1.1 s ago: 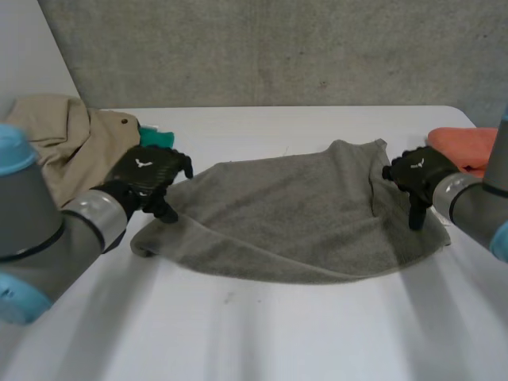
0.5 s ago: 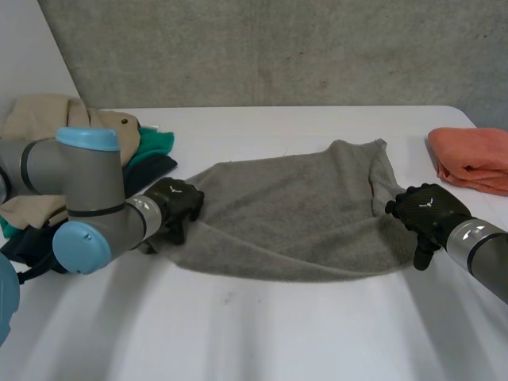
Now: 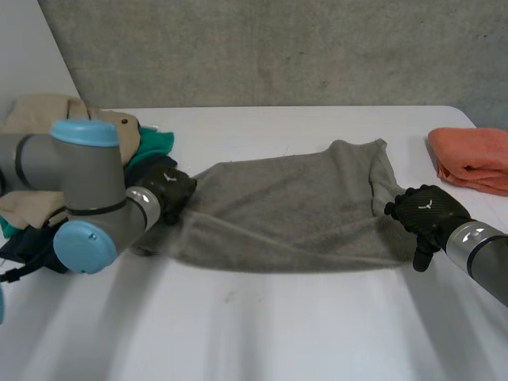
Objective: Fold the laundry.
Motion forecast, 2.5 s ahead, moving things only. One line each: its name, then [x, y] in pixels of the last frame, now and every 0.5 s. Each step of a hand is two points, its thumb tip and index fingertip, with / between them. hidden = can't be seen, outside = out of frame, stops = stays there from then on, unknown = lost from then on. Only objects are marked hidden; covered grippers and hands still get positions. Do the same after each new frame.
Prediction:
grey towel: [293, 212] [293, 213] [291, 208] [268, 176] [252, 206] [274, 64]
left robot hand: [171, 221]/[183, 207] [171, 235]/[187, 209] [166, 206]/[175, 190] [158, 127]/[165, 106] [125, 200]/[132, 184] outside
right robot hand: [420, 268]/[387, 212] [419, 272]/[386, 215] [419, 273]/[387, 214] [371, 251]/[369, 214] [475, 171]/[463, 159] outside

